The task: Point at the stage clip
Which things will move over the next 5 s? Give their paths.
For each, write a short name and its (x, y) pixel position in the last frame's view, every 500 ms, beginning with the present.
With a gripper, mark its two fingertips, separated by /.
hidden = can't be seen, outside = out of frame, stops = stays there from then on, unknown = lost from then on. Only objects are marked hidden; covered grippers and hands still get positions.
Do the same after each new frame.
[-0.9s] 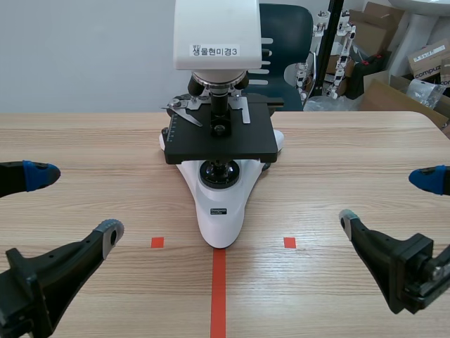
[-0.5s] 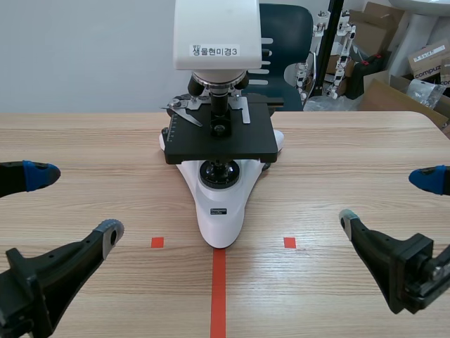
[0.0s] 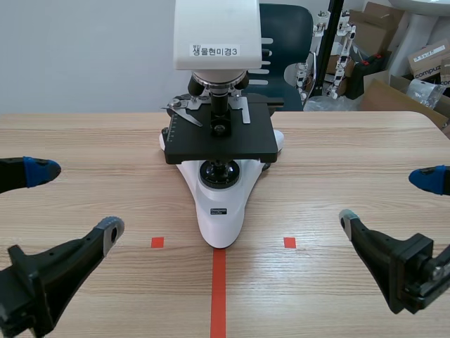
robot's left gripper: (60, 178)/(116, 226) (80, 162)/(86, 170) (67, 107)/(68, 109) (100, 105)/(101, 107) (129, 114)/(129, 114) (141, 110)/(141, 110) (139, 128)/(139, 128) (135, 119)/(135, 119) stops

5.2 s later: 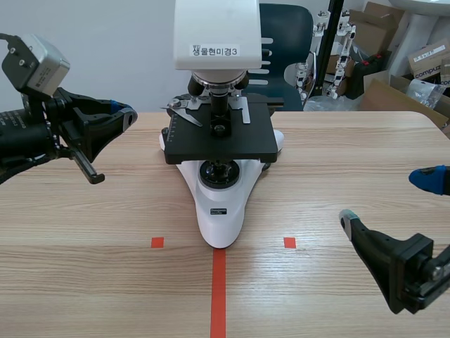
robot's left gripper: (135, 117)/(135, 117) (135, 117)/(135, 117) (135, 117)/(135, 117) (135, 117)/(135, 117) (106, 101)/(127, 127) (54, 93)/(93, 136) (9, 157)/(67, 207) (22, 181)/(102, 231) (14, 210)/(94, 257) (14, 209)/(94, 255) (13, 206)/(94, 252)

